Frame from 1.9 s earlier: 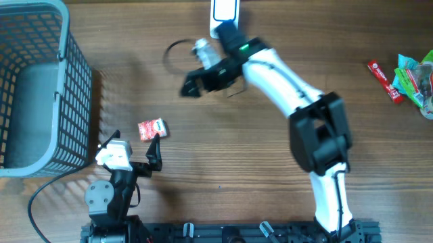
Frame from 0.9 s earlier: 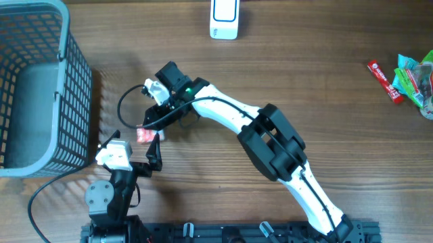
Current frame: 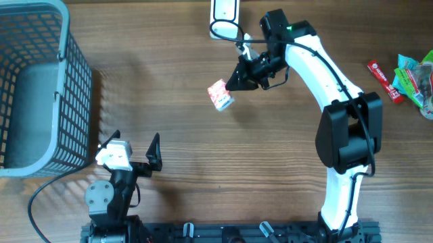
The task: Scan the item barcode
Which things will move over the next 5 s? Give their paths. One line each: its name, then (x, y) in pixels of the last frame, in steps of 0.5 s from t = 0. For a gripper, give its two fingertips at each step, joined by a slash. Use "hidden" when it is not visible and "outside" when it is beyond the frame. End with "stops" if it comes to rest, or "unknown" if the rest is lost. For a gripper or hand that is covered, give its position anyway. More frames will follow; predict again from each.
small red and white packet: (221, 95) (216, 112) (213, 113) (213, 113) (213, 114) (216, 114) (227, 93) (229, 24) (226, 5) (235, 8) hidden
robot's right gripper: (227, 88)/(227, 88) (221, 101)/(244, 104) (219, 102)/(241, 124) (208, 96)/(224, 124) (219, 113)/(225, 126) (221, 117)/(222, 118) (235, 109)/(235, 110) (240, 6)/(241, 6) (235, 3)/(236, 3) (243, 6)/(244, 6) (376, 69)/(377, 69)

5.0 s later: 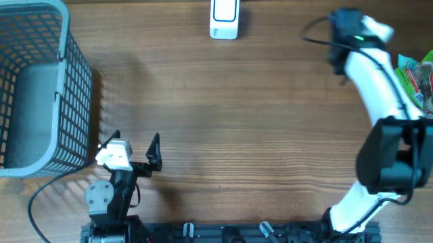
robot's right gripper: (376, 69)/(377, 69) (359, 65)/(389, 81) (370, 28)/(414, 45) (382, 37)/(427, 51) (364, 110)/(408, 111) (332, 116)/(369, 115) (316, 122)/(351, 124) stops

